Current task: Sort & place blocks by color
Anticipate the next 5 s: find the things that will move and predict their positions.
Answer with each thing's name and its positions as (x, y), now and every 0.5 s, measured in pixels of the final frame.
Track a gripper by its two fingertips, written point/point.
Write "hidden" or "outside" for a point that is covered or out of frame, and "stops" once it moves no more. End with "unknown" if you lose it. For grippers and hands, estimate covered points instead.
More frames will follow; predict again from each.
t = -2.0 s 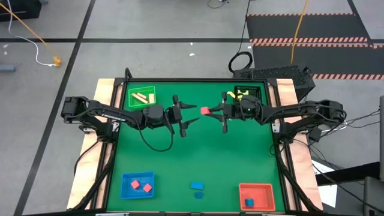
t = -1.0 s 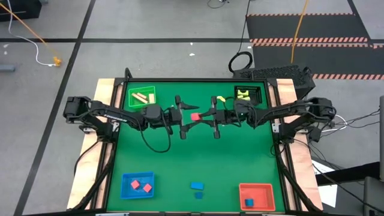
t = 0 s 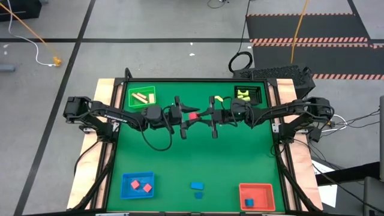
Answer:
red rectangular block: (193, 116) (193, 114) (194, 118) (181, 156) (152, 181) (141, 183) (143, 182) stops
robot's left gripper: (199, 109)/(201, 118) (199, 110)/(201, 115) (200, 114)/(201, 120) (193, 153)/(193, 158) (159, 179)/(160, 183) (147, 176)/(149, 180) (152, 176)/(157, 183) (166, 179)/(166, 187) stops
robot's right gripper: (193, 121)/(193, 119) (194, 118)/(194, 115) (208, 127)/(209, 119) (207, 165)/(205, 157) (201, 180)/(200, 172) (201, 181)/(201, 173) (201, 181)/(200, 173) (199, 191)/(198, 182) (202, 190)/(201, 181) (202, 192)/(201, 183) (196, 190)/(196, 181)

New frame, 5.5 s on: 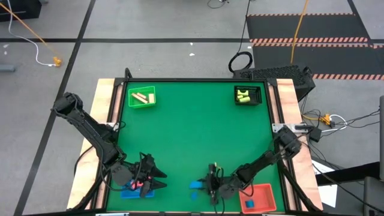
blue rectangular block: (196, 185) (209, 173) (235, 192) (248, 197) (249, 193) stops
robot's left gripper: (167, 177)/(167, 186) (168, 172)/(169, 181) (168, 170)/(169, 180) (169, 169)/(169, 179) (171, 172)/(172, 182) (178, 184)/(176, 196) (185, 184)/(182, 194) (189, 181)/(184, 191) (193, 184)/(186, 193) (196, 190)/(189, 198) (199, 193)/(193, 201)
robot's right gripper: (197, 186)/(197, 181) (208, 172)/(209, 167) (237, 198)/(236, 193) (250, 199)/(251, 194) (253, 203)/(257, 195) (241, 203)/(242, 193) (232, 197)/(231, 186) (232, 197)/(231, 186) (232, 197)/(231, 186) (232, 199)/(230, 188) (231, 200)/(230, 189)

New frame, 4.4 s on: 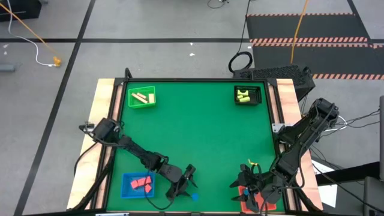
small blue cube: (194, 196) (194, 196) (196, 194) (198, 188) (200, 181) (202, 174) (201, 169) (201, 156) (206, 148) (208, 146) (220, 139)
robot's left gripper: (195, 187)/(189, 195) (198, 192)/(191, 200) (198, 193)/(195, 198) (201, 187)/(199, 193) (205, 180)/(204, 186) (204, 169)/(205, 176) (202, 164)/(203, 170) (203, 152)/(204, 156) (208, 144)/(209, 149) (208, 142)/(210, 148) (205, 138)/(209, 147)
robot's right gripper: (232, 199)/(230, 188) (231, 200)/(230, 189) (231, 201)/(230, 189) (231, 201)/(230, 189) (231, 200)/(229, 189) (220, 188)/(219, 176) (210, 172)/(212, 162) (204, 161)/(205, 153) (202, 154)/(202, 147) (202, 151)/(202, 148) (214, 142)/(215, 138)

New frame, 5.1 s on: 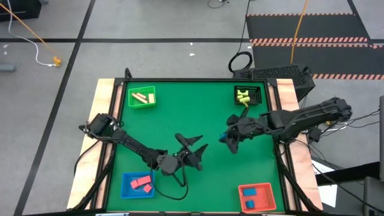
small blue cube: (223, 137) (243, 164) (254, 184) (258, 192) (261, 200) stops
robot's left gripper: (203, 136)/(207, 144) (184, 116)/(191, 123) (164, 112)/(170, 121) (156, 113)/(162, 122) (156, 114)/(161, 122) (157, 116)/(162, 125) (146, 113)/(152, 121) (129, 104)/(135, 110) (125, 103)/(130, 108) (143, 115)/(145, 123) (154, 131)/(152, 140)
robot's right gripper: (219, 141)/(220, 137) (240, 168)/(241, 165) (256, 195)/(256, 190) (258, 204)/(259, 199) (254, 200)/(256, 195) (249, 199)/(253, 189) (229, 165)/(231, 154) (222, 143)/(225, 132) (221, 138)/(221, 128) (224, 130)/(225, 121) (224, 127)/(225, 118)

